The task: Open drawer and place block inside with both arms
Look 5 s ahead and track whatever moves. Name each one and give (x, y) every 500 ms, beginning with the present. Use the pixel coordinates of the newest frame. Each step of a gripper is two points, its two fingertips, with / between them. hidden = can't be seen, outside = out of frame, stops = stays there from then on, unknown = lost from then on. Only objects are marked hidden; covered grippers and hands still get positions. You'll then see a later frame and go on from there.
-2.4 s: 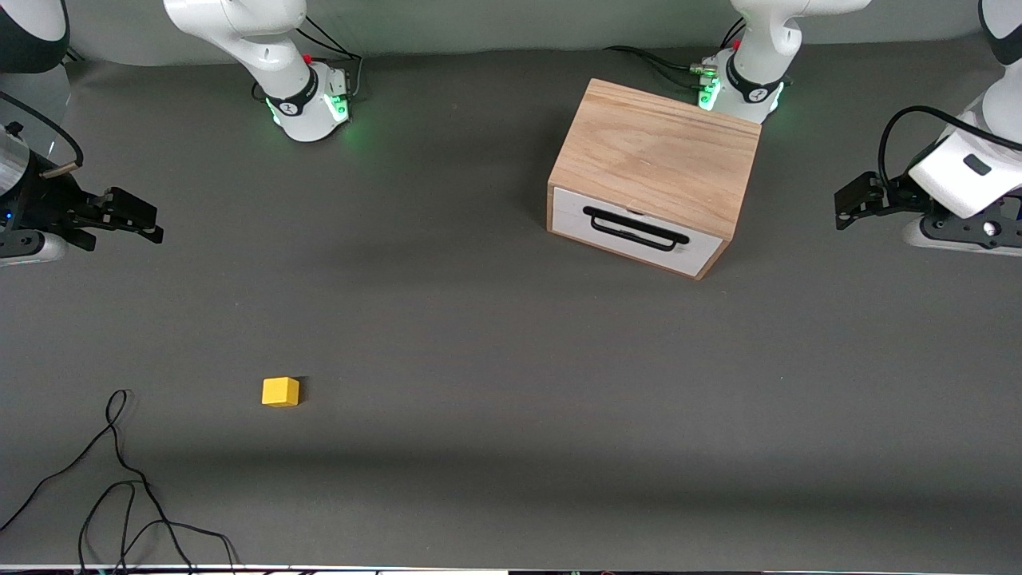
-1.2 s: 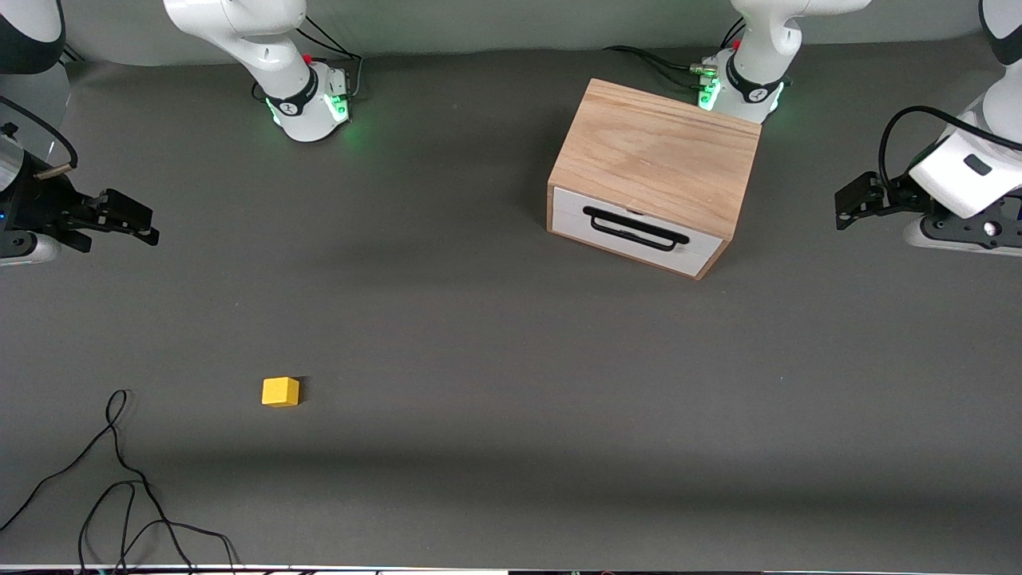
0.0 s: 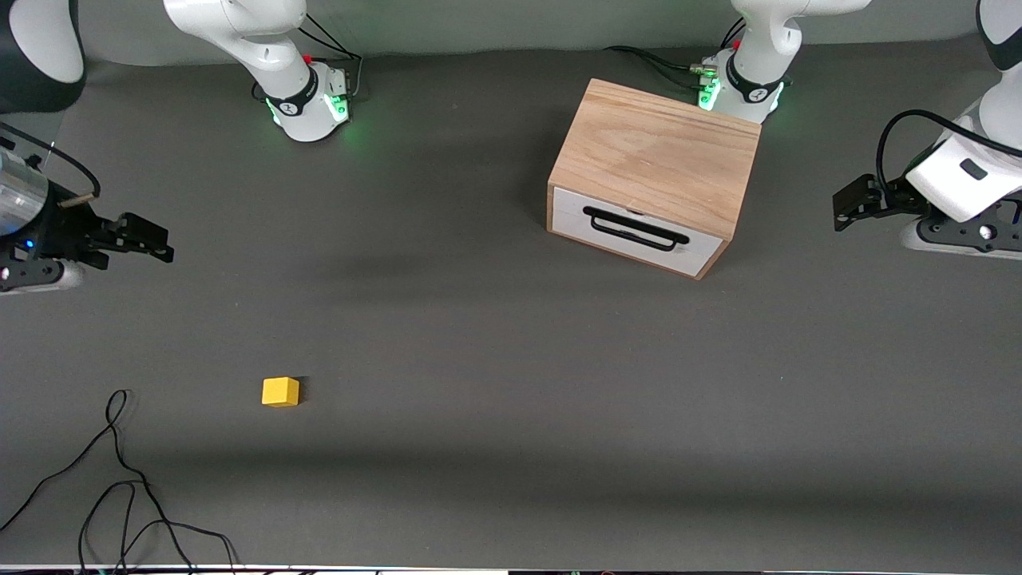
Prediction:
white drawer with black handle: (637, 222) (637, 222) (637, 222) (637, 222) (637, 222) (637, 222) (636, 224) (634, 232) (631, 239) stops
robot's left gripper: (840, 225)/(909, 231) (837, 227)/(907, 231) (775, 247)/(835, 232) (670, 273)/(716, 244) (644, 283)/(676, 245) (617, 282)/(643, 244) (619, 275)/(643, 236) (619, 275)/(643, 237) (614, 298)/(639, 260) (615, 322)/(647, 287) (618, 338)/(653, 303)
robot's right gripper: (110, 264)/(170, 258) (131, 292)/(188, 286) (142, 303)/(197, 297) (152, 315)/(206, 309) (212, 359)/(261, 353) (246, 383)/(289, 377) (261, 388)/(303, 383) (263, 388)/(304, 383) (260, 393)/(301, 387) (265, 392)/(300, 388) (270, 393)/(294, 389)

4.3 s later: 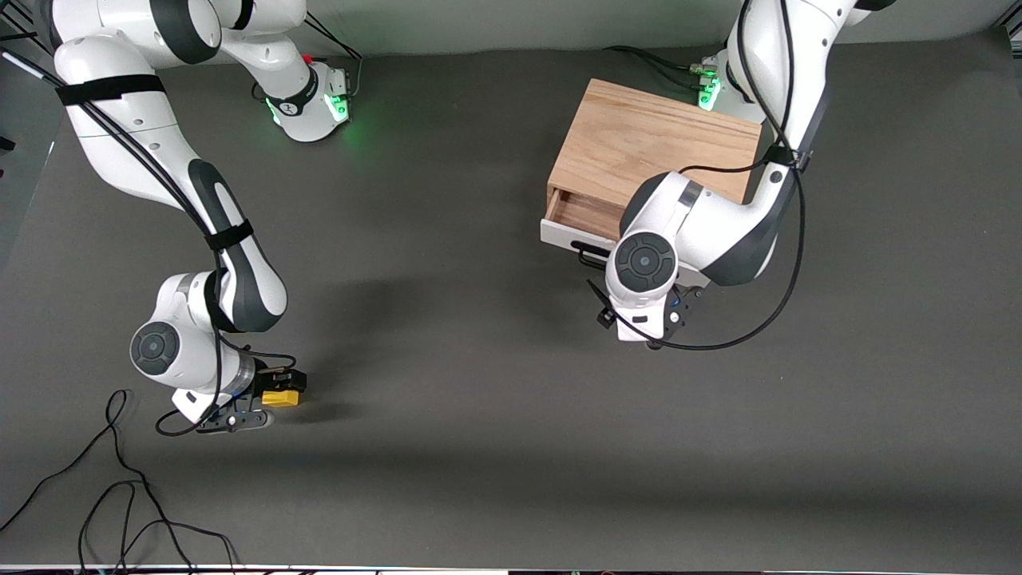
yellow block: (281, 391) (282, 393) (283, 394) (289, 391) (346, 358) (467, 286) (573, 225) (593, 205) hidden (592, 204) (592, 207)
robot's left gripper: (614, 313)/(645, 278) (611, 336)/(645, 302) (644, 312)/(682, 276) (696, 260)/(744, 223) (762, 226)/(825, 201) (867, 218)/(942, 207) (872, 265)/(940, 258) (857, 254)/(921, 247) stops
robot's right gripper: (263, 393)/(300, 388) (270, 392)/(295, 389) (269, 394)/(293, 391) (273, 394)/(299, 390) (321, 358)/(352, 358) (448, 285)/(480, 290) (581, 205)/(612, 211) (576, 216)/(604, 223) (583, 203)/(610, 208) (580, 208)/(607, 214) (575, 216)/(601, 222)

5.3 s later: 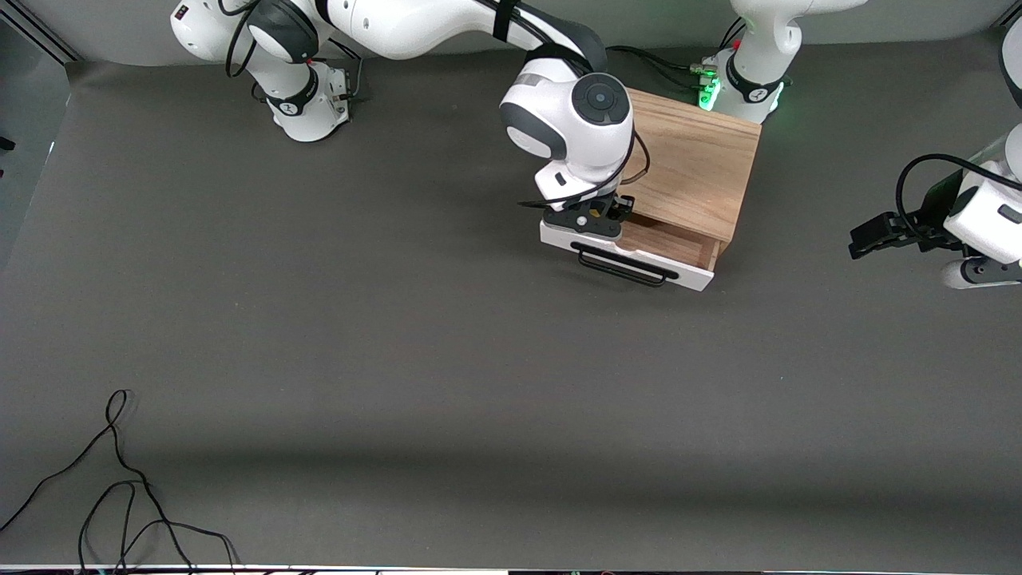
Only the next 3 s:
robot's left gripper: (855, 253)/(919, 246) (855, 253)/(919, 246) (857, 253)/(921, 246) (872, 253)/(939, 246) (875, 247)/(943, 241) (868, 250)/(936, 245) (866, 251)/(934, 246)
robot's right gripper: (577, 218)/(603, 224) (572, 220)/(610, 226) (565, 214)/(613, 223) (476, 241)/(533, 253) (314, 296)/(372, 304) (167, 284)/(220, 295) (124, 247)/(177, 253)

